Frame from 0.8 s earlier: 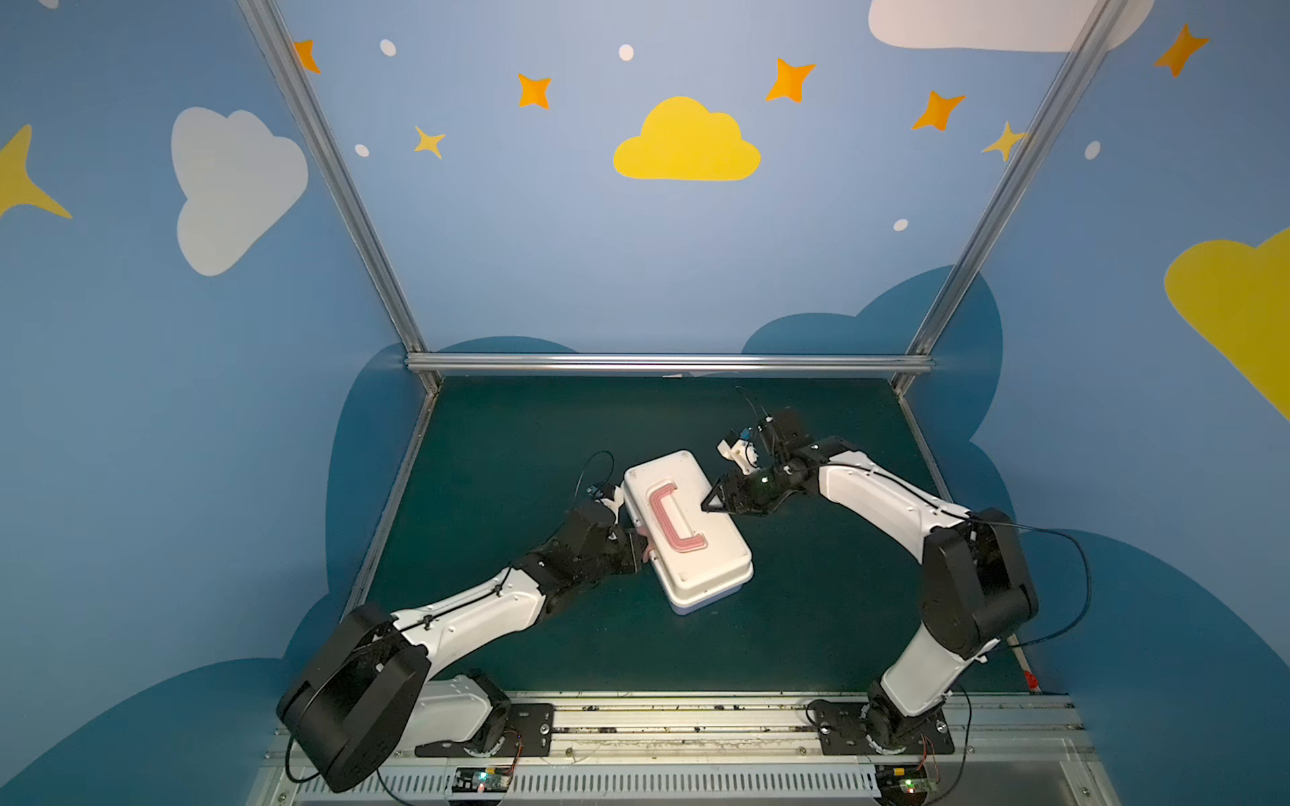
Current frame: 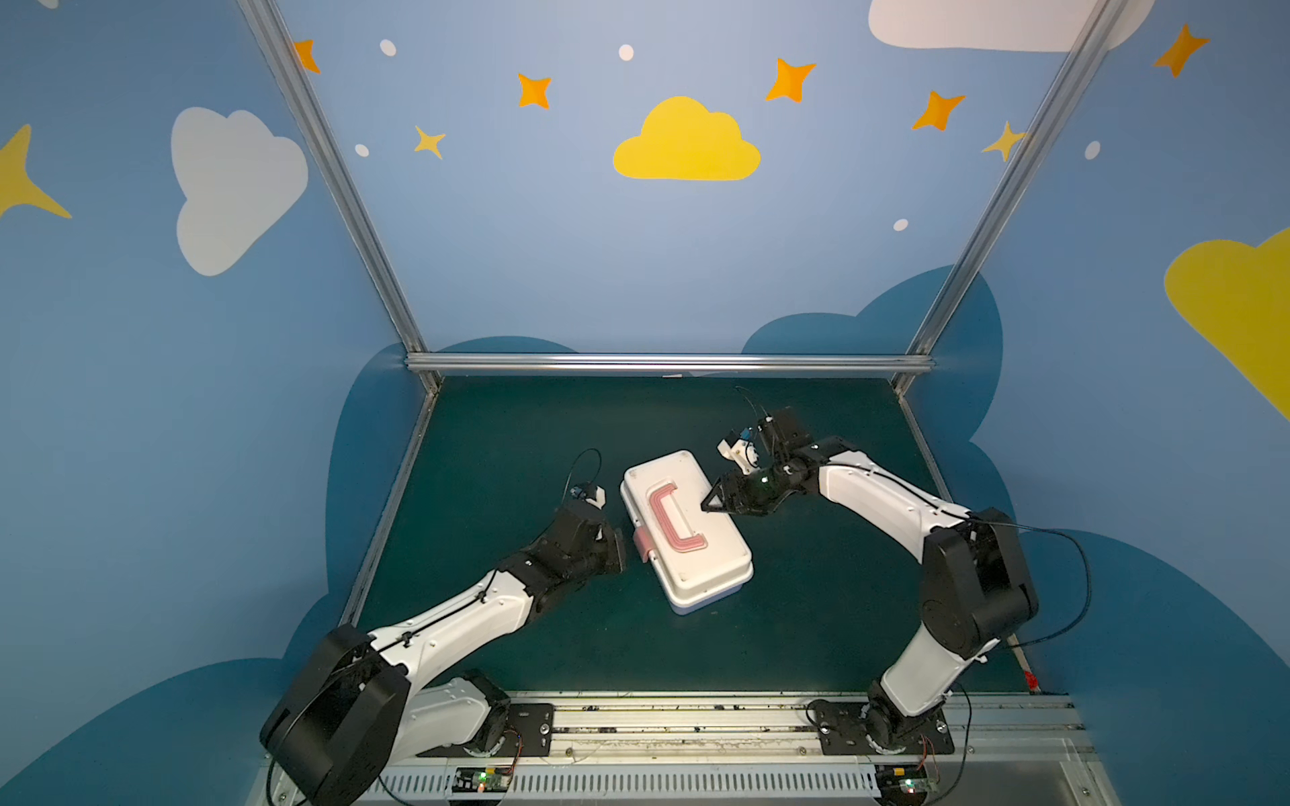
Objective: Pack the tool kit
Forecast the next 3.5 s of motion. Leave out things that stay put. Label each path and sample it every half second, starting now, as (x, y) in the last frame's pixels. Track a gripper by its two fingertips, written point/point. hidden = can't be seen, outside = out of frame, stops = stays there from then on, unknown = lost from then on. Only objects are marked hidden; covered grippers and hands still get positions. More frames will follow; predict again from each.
left gripper: (623, 562)/(617, 538) (643, 562)/(635, 538) (630, 548)/(625, 527) (598, 536)/(593, 517) (537, 526)/(529, 509) (519, 520)/(511, 503) (531, 517)/(524, 498) (540, 514)/(534, 494)
right gripper: (703, 508)/(709, 494) (703, 508)/(709, 494) (711, 512)/(715, 499) (742, 515)/(745, 501) (810, 519)/(813, 499) (832, 519)/(836, 497) (824, 519)/(827, 496) (818, 518)/(820, 496)

